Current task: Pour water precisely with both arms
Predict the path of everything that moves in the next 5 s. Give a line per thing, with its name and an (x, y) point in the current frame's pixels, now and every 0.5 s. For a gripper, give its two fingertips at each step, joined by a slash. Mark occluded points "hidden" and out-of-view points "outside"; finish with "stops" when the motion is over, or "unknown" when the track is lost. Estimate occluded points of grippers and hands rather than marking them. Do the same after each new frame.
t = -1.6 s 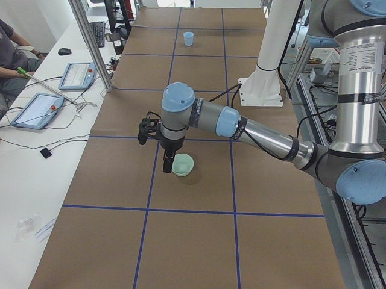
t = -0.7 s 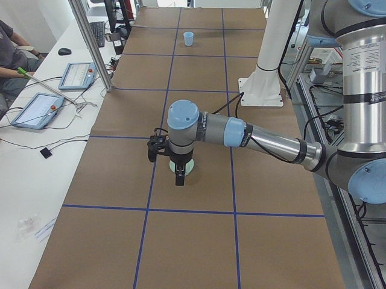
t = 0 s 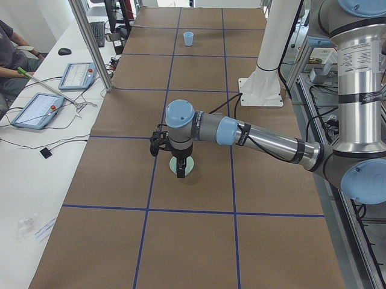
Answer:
pale green bowl: (182, 165) (182, 165) (182, 165) (182, 165) (182, 165) hidden hidden (180, 85) stops
robot's left gripper: (182, 174)/(184, 155) (178, 179)/(180, 162) (174, 180)/(176, 163) (176, 183)/(178, 167) (177, 175)/(178, 172) (172, 134)/(172, 133) (177, 99)/(177, 98) (182, 91)/(182, 91) (184, 92)/(184, 92) (183, 92)/(183, 92) (183, 95)/(182, 89)

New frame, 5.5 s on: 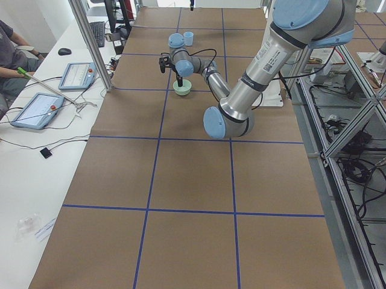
robot's left gripper: (180, 87)/(179, 75) (180, 98)/(180, 85) (177, 112)/(178, 100) (173, 126)/(176, 114) stops
robot's right gripper: (193, 10)/(192, 6) (194, 18)/(191, 14) (195, 24)/(190, 20) (196, 24)/(190, 20) (196, 30)/(191, 26) (197, 34)/(191, 29) (195, 36)/(189, 31) (194, 38)/(188, 33) (193, 39)/(187, 35) stops

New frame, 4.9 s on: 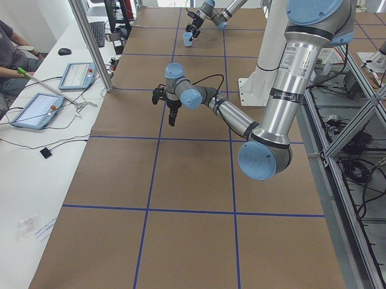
light blue cup: (188, 39) (183, 38) (178, 38) (182, 47) (187, 56) (188, 65) (186, 69) (185, 70) stops
robot's left gripper: (172, 126)/(176, 113) (172, 126)/(175, 114) (168, 132)/(172, 120) (162, 145)/(168, 133) (162, 148)/(168, 135) stops
robot's right gripper: (190, 40)/(186, 37) (185, 40)/(181, 36) (181, 40)/(177, 35) (187, 52)/(182, 46) (193, 64)/(188, 56) (192, 70)/(187, 62) (190, 74)/(184, 66) (187, 74)/(181, 66) stops

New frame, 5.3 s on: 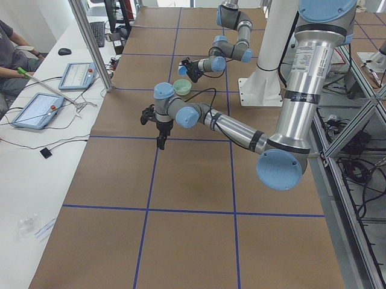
light blue cup: (183, 70) (184, 64) (184, 57) (180, 42) (186, 35) (191, 32) (192, 35) (193, 36) stops
robot's left gripper: (162, 149)/(168, 136) (162, 147)/(168, 134) (161, 144)/(167, 131) (161, 141)/(167, 128) stops
robot's right gripper: (187, 72)/(181, 65) (187, 72)/(183, 63) (186, 63)/(183, 55) (182, 47)/(180, 40) (189, 34)/(188, 29) (191, 32)/(190, 28) (192, 37)/(191, 33) (195, 37)/(193, 33) stops

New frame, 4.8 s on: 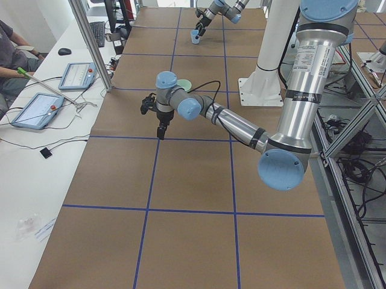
pale green bowl: (182, 87) (182, 87) (182, 87) (182, 87) (182, 87) (182, 87) (182, 87) (178, 88) (174, 100) (176, 131) (178, 148)
robot's left gripper: (162, 139)/(167, 126) (163, 134)/(167, 121) (171, 121)/(173, 108) (179, 103)/(179, 91) (181, 96)/(181, 86) (182, 98)/(181, 89) (183, 97)/(182, 92) (181, 91)/(181, 91) (174, 103)/(174, 103) (175, 145)/(175, 145) (178, 168)/(178, 168)
robot's right gripper: (197, 38)/(195, 32) (197, 35)/(195, 30) (196, 31)/(194, 26) (193, 22)/(191, 17) (190, 13)/(187, 8) stops

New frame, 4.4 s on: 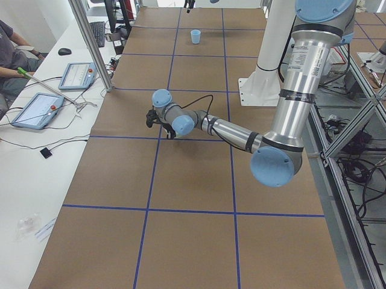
pale green bowl: (176, 127) (178, 144) (180, 162) (180, 166) stops
robot's left gripper: (174, 136)/(174, 136) (178, 166)/(178, 165) (178, 172)/(178, 172) (179, 174)/(179, 173) (175, 173)/(177, 162) (160, 173)/(165, 155) (148, 189)/(156, 170) (155, 198)/(161, 177) (157, 195)/(163, 175) (166, 194)/(172, 174) (171, 193)/(176, 173)
robot's right gripper: (188, 12)/(185, 7) (187, 12)/(184, 7) (187, 12)/(184, 7) (187, 12)/(184, 7) (185, 12)/(183, 8) (182, 11)/(181, 6) (184, 10)/(184, 6) (187, 7)/(187, 3) (187, 5)/(186, 0) (189, 4)/outside (192, 4)/outside

